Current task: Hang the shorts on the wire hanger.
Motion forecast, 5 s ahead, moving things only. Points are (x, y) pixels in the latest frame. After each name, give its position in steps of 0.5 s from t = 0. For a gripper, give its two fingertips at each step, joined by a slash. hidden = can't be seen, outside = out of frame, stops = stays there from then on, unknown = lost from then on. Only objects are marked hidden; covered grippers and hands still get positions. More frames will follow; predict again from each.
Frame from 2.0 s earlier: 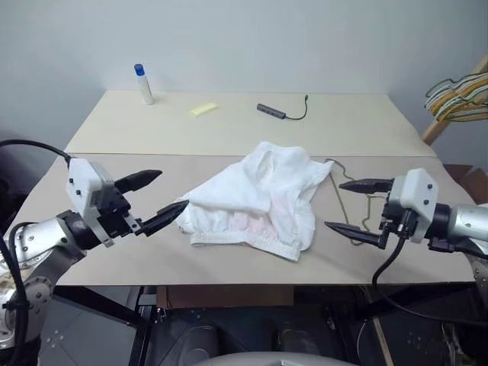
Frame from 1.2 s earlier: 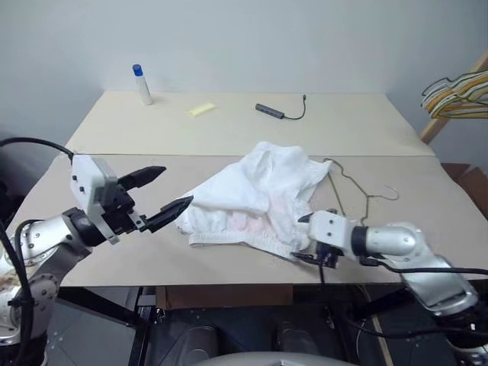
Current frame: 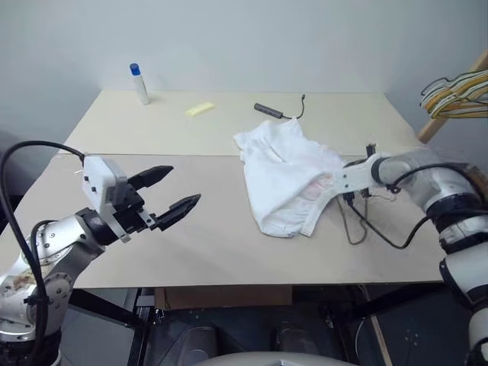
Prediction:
white shorts: (287, 177) (284, 178) (287, 177) (278, 176) (269, 175) (265, 174) (267, 174) (261, 183) (256, 191) stops
olive green wire hanger: (355, 199) (348, 197) (352, 198) (341, 193) (332, 190) (326, 188) (324, 188) (339, 194) (351, 198) stops
left gripper: (174, 167)/(201, 194) (179, 165)/(206, 194) (190, 164)/(214, 194) (267, 165)/(285, 190) (284, 172)/(296, 185) (274, 176)/(278, 179) (240, 147)/(243, 150) (208, 179)/(211, 182) (169, 207)/(186, 203) (183, 206)/(202, 218) (197, 205)/(217, 234)
right gripper: (328, 180)/(328, 185) (310, 198)/(307, 229) (299, 191)/(289, 207) (316, 191)/(300, 218) (318, 194)/(300, 222) (317, 193)/(300, 220) (311, 198)/(291, 224) (301, 199)/(287, 227) (292, 200)/(283, 230) (287, 216)/(282, 234) (282, 233)/(281, 239)

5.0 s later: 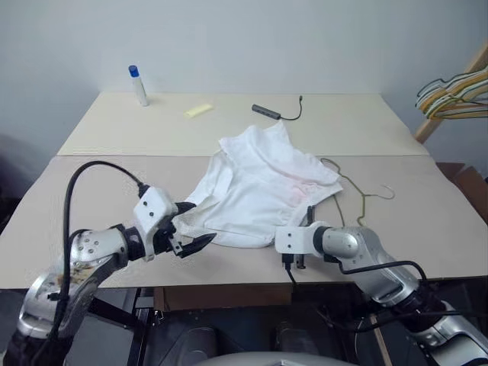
white shorts: (259, 189) (263, 186) (261, 185) (258, 185) (251, 191) stops
left gripper: (197, 205)/(217, 234) (206, 204)/(212, 237) (197, 194)/(202, 216) (181, 188)/(184, 191) (158, 217)/(165, 218) (143, 215)/(167, 218) (154, 211)/(165, 246) (175, 222)/(172, 251) (181, 230)/(180, 239) (168, 219)/(165, 241) (181, 224)/(172, 246)
right gripper: (282, 233)/(281, 239) (293, 230)/(291, 234) (297, 229)/(296, 234) (298, 228)/(297, 233) (299, 230)/(298, 234) (300, 227)/(298, 232) (300, 227)/(299, 231) (302, 225)/(301, 230) (301, 224)/(300, 229) stops

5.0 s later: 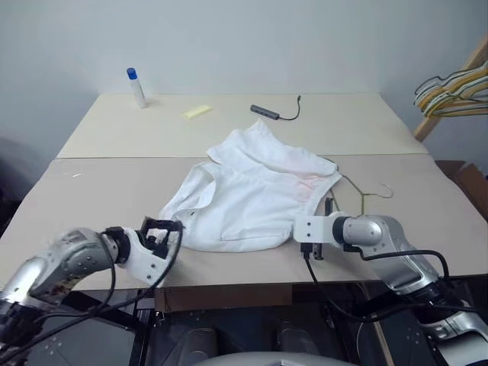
white shorts: (251, 191) (253, 191) (251, 199) (249, 209) (246, 148) (242, 72) (241, 141) (230, 185) (229, 208) (231, 230) (239, 234)
olive green wire hanger: (350, 197) (352, 198) (348, 197) (345, 195) (345, 195) (345, 195) (334, 188) (328, 189) (332, 193) (338, 196) (345, 198)
left gripper: (181, 224)/(172, 246) (185, 213)/(183, 217) (177, 233)/(175, 238) (169, 259)/(168, 265) outside outside (188, 155)/(188, 159) (165, 246)/(165, 251) (175, 290)/(174, 295) (194, 298)/(200, 310) (208, 271)/(207, 287)
right gripper: (298, 224)/(297, 229) (300, 224)/(298, 229) (307, 226)/(307, 231) (317, 228)/(318, 233) (314, 152)/(316, 157) (312, 56)/(313, 61) (295, 132)/(295, 136) (291, 198)/(291, 203) (297, 220)/(297, 225) (300, 236)/(306, 253) (334, 212)/(330, 239)

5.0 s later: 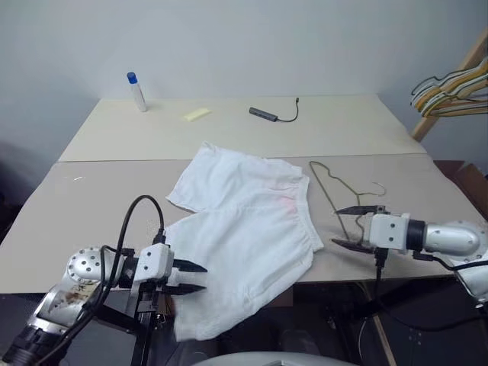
white shorts: (239, 234) (242, 235) (235, 234) (236, 234) (230, 234) (214, 240) (210, 240) (210, 240) (213, 239) (224, 236) (226, 236)
olive green wire hanger: (345, 198) (347, 199) (339, 196) (339, 197) (342, 149) (291, 162) (277, 157) (277, 153) (276, 182) (282, 187) (290, 182)
left gripper: (208, 271)/(207, 287) (152, 184)/(152, 208) (191, 179)/(194, 213) (198, 169)/(207, 211) (205, 162)/(215, 195) (227, 153)/(234, 177) (239, 190)/(245, 207) (237, 192)/(238, 195) (233, 202)/(233, 206) (236, 204)/(237, 209) (235, 194)/(236, 213)
right gripper: (334, 212)/(330, 239) (361, 197)/(347, 220) (355, 214)/(348, 230) (351, 226)/(352, 231) (368, 204)/(368, 207) (339, 159)/(339, 162) (326, 152)/(325, 156) (326, 149)/(326, 153) (322, 177)/(316, 210) (318, 196)/(316, 210) (321, 214)/(320, 218)

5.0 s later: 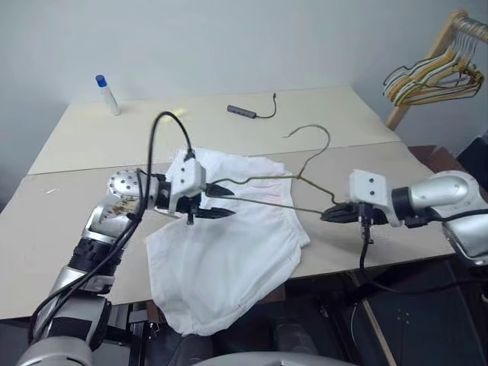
olive green wire hanger: (290, 182) (352, 200) (346, 204) (342, 203) (327, 194) (310, 186) (286, 176) (266, 175) (261, 171) (263, 165) (259, 163)
left gripper: (235, 194)/(236, 213) (216, 173)/(226, 206) (219, 178)/(228, 212) (219, 183)/(228, 217) (218, 184)/(227, 219) (214, 179)/(224, 214) (206, 153)/(215, 189) (217, 159)/(217, 193) (224, 176)/(229, 192) (226, 186)/(229, 190) (219, 185)/(222, 189)
right gripper: (321, 214)/(320, 218) (356, 249)/(356, 252) (347, 249)/(347, 252) (344, 246)/(344, 250) (331, 237)/(331, 240) (321, 225)/(320, 228) (315, 203)/(314, 206) (307, 191)/(306, 195) (308, 190)/(304, 199) (311, 191)/(305, 205) (303, 208)/(299, 217)

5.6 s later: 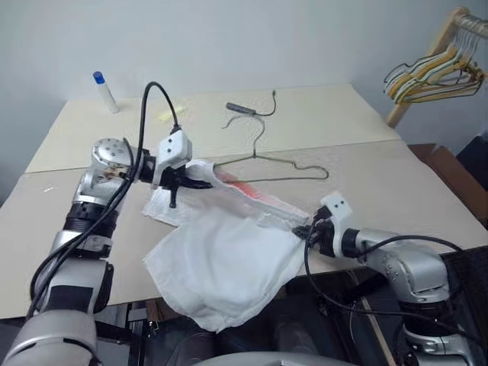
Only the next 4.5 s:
white shorts: (224, 242) (241, 232) (244, 231) (247, 232) (249, 232) (249, 233) (248, 234) (250, 231) (253, 229) (255, 227)
olive green wire hanger: (254, 162) (237, 181) (238, 174) (234, 181) (236, 182) (236, 188) (233, 200) (244, 188) (250, 176) (250, 175)
left gripper: (211, 184)/(213, 187) (199, 196)/(202, 199) (200, 194)/(203, 197) (199, 199)/(202, 202) (201, 200)/(204, 203) (201, 204)/(204, 207) (198, 211)/(201, 214) (205, 201)/(208, 204) (210, 192)/(213, 196) (209, 191)/(212, 194)
right gripper: (293, 229)/(292, 232) (315, 207)/(315, 210) (318, 206)/(317, 209) (321, 206)/(321, 209) (323, 205)/(323, 208) (323, 206)/(322, 209) (318, 201)/(316, 205) (313, 195)/(303, 215) (316, 182)/(298, 215) (335, 143)/(318, 175)

